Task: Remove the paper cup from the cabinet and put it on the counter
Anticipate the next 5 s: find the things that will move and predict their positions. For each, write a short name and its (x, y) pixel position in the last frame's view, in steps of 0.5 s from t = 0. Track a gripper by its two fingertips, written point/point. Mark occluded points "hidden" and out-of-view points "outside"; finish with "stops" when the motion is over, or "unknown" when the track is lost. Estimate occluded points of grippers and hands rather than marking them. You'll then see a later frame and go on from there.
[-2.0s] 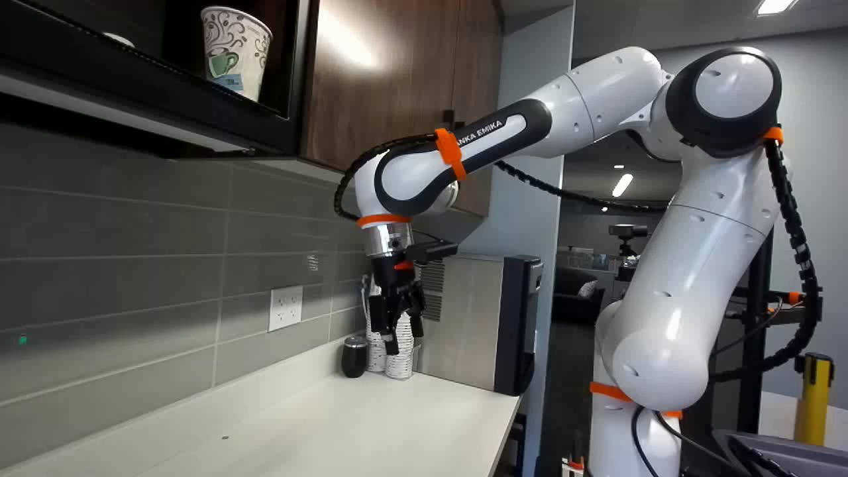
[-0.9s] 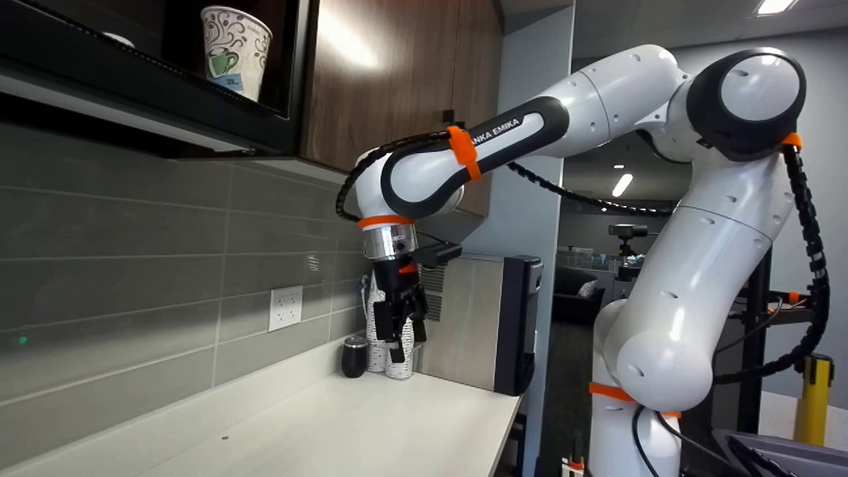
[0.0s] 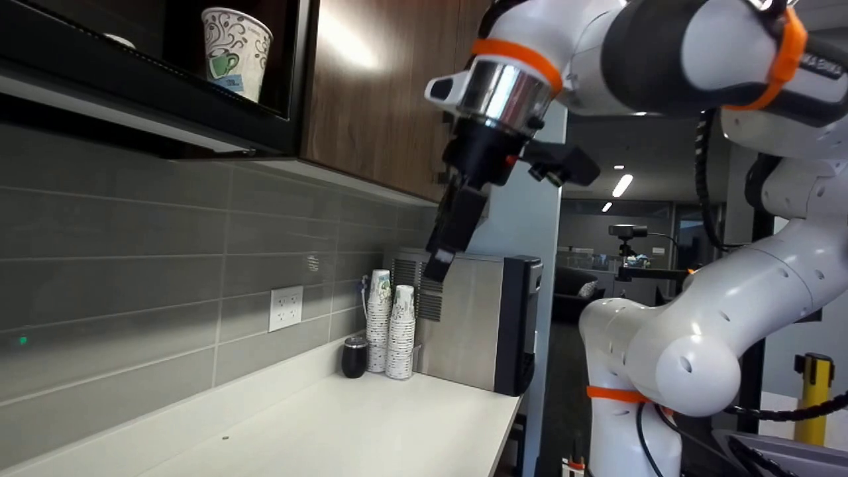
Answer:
gripper: (431, 253)/(430, 277) (450, 108)/(456, 101) (416, 54)/(405, 28) (377, 10)/outside outside outside outside (264, 7)/outside (243, 4)/outside (230, 18)/(169, 0) (227, 43)/(190, 37)

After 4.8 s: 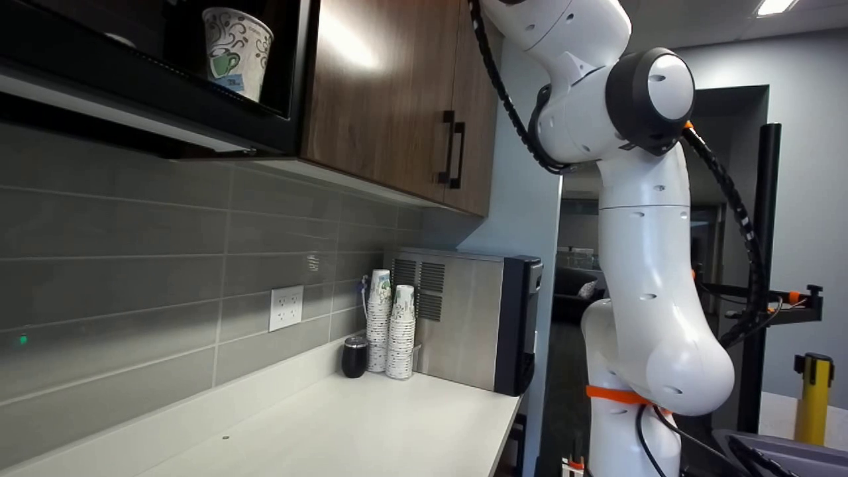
patterned paper cup: (236, 56) (250, 60) (262, 48) (332, 30) (315, 110) (299, 205) (297, 311) (292, 384) (278, 435) (270, 474) hidden
gripper: (227, 34)/(176, 23) (231, 48)/(215, 46) (242, 28)/(241, 28) (314, 1)/(313, 1) (310, 67)/(309, 67) (283, 195)/(282, 195) (284, 306)/(283, 306) (275, 377)/(275, 378) (267, 439)/(266, 440) outside outside

